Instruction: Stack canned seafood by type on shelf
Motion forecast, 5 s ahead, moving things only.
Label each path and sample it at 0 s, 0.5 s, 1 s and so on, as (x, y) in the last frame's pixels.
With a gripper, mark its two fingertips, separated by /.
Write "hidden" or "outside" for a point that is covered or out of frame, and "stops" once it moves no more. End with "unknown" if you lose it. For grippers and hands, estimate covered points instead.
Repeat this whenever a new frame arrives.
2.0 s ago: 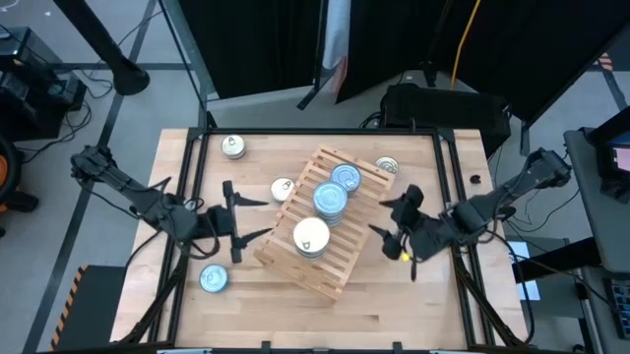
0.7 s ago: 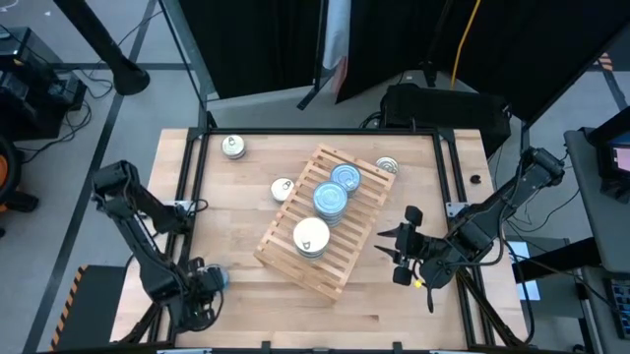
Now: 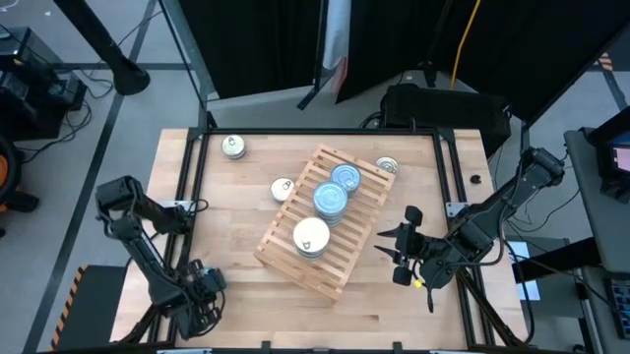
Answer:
blue can with blue lid: (212, 277) (222, 261) (226, 260) (225, 260) (219, 261) (217, 263) (223, 205) (229, 147) (267, 174) (307, 192) (309, 190)
robot's left gripper: (215, 291)/(215, 292) (215, 282)/(216, 283) (213, 253)/(219, 262) (216, 246)/(230, 267) (212, 244)/(225, 265) (216, 257)/(221, 267) (232, 250)/(233, 263) (223, 138)/(229, 151) (274, 152)/(275, 167) (314, 172)/(315, 185) (316, 174)/(318, 186)
robot's right gripper: (375, 245)/(377, 235) (375, 246)/(377, 235) (375, 245)/(377, 235) (376, 248)/(378, 238) (376, 248)/(378, 238) (376, 248)/(378, 238) (369, 239)/(371, 228) (360, 224)/(366, 217) (335, 210)/(344, 222) (317, 198)/(321, 212) (318, 193)/(323, 209)

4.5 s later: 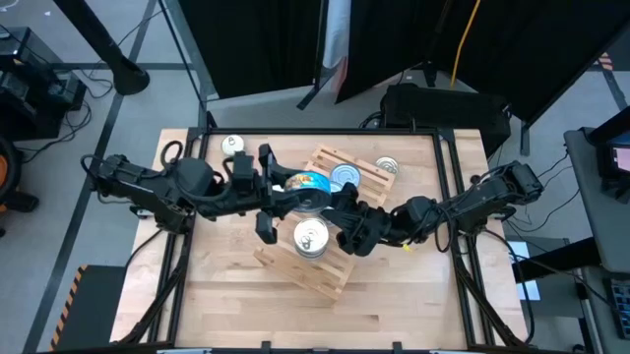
blue can with blue lid: (307, 192) (309, 190) (311, 189) (316, 185) (335, 168) (354, 152) (358, 157) (352, 175) stops
robot's left gripper: (314, 172)/(315, 185) (316, 174)/(318, 186) (321, 172)/(323, 184) (317, 164)/(320, 181) (255, 130)/(265, 155) (265, 167)/(277, 191) (253, 167)/(268, 188) stops
robot's right gripper: (317, 198)/(321, 212) (318, 193)/(323, 209) (314, 192)/(318, 206) (313, 191)/(315, 199) (339, 150)/(342, 151) (359, 138)/(362, 132) (358, 172)/(360, 166) (353, 185)/(354, 179) (352, 188)/(353, 176) (353, 192)/(355, 171) (350, 197)/(350, 172)

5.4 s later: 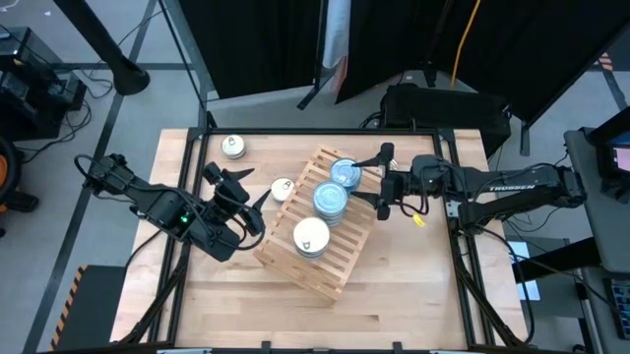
robot's left gripper: (255, 169)/(271, 189) (248, 166)/(265, 184) (234, 162)/(252, 175) (229, 160)/(246, 173) (235, 171)/(250, 185) (244, 179)/(256, 195) stops
robot's right gripper: (350, 191)/(351, 166) (381, 187)/(388, 162) (409, 167)/(419, 157) (422, 153)/(424, 152) (411, 167)/(411, 167) (400, 177)/(400, 177) (399, 173)/(399, 173) (398, 170)/(398, 170) (395, 171)/(395, 171) stops

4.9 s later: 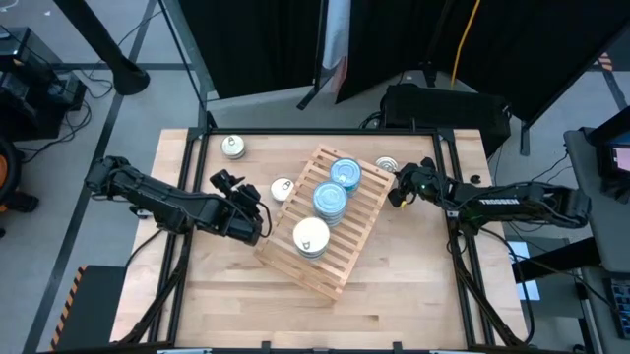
robot's right gripper: (395, 174)/(395, 174) (398, 178)/(398, 178) (400, 189)/(400, 189) (397, 193)/(398, 192) (397, 194)/(408, 190) (391, 186)/(411, 179) (391, 182)/(412, 174) (395, 178)/(416, 170) (398, 180)/(418, 169) (388, 176)/(408, 162) (388, 175)/(406, 161)

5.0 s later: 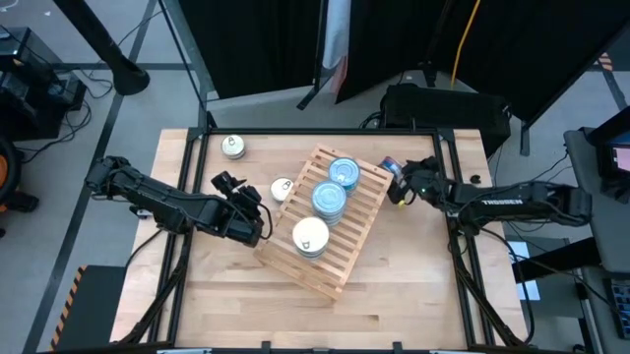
blue and pink can with silver lid: (390, 167) (391, 166) (391, 165) (394, 165) (399, 165) (409, 151) (406, 147) (388, 184) (336, 233) (309, 230) (310, 228)
robot's right gripper: (388, 175)/(406, 161) (388, 171)/(405, 158) (389, 172)/(404, 159) (390, 170)/(397, 163) (393, 169)/(401, 162) (403, 152)/(412, 146) (405, 146)/(407, 135) (398, 186)/(392, 171) (332, 244)/(328, 226) (307, 240)/(306, 226) (306, 234)/(306, 221)

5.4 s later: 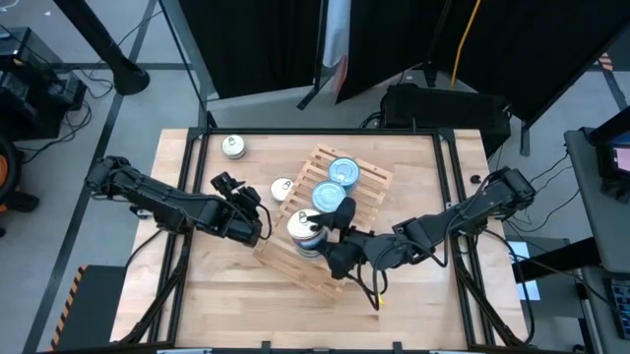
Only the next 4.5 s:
robot's left gripper: (245, 181)/(256, 198) (245, 182)/(256, 199) (245, 183)/(256, 200) (245, 183)/(255, 200) (245, 184)/(255, 201) (244, 177)/(255, 194) (255, 175)/(260, 183) (260, 177)/(260, 177) (265, 180)/(265, 180) (269, 184)/(270, 184)
robot's right gripper: (306, 239)/(307, 218) (318, 244)/(317, 218) (316, 244)/(315, 217) (316, 247)/(315, 213) (313, 244)/(313, 209) (327, 259)/(325, 221) (358, 294)/(354, 254) (361, 288)/(361, 248) (360, 290)/(359, 249) (357, 286)/(357, 245)

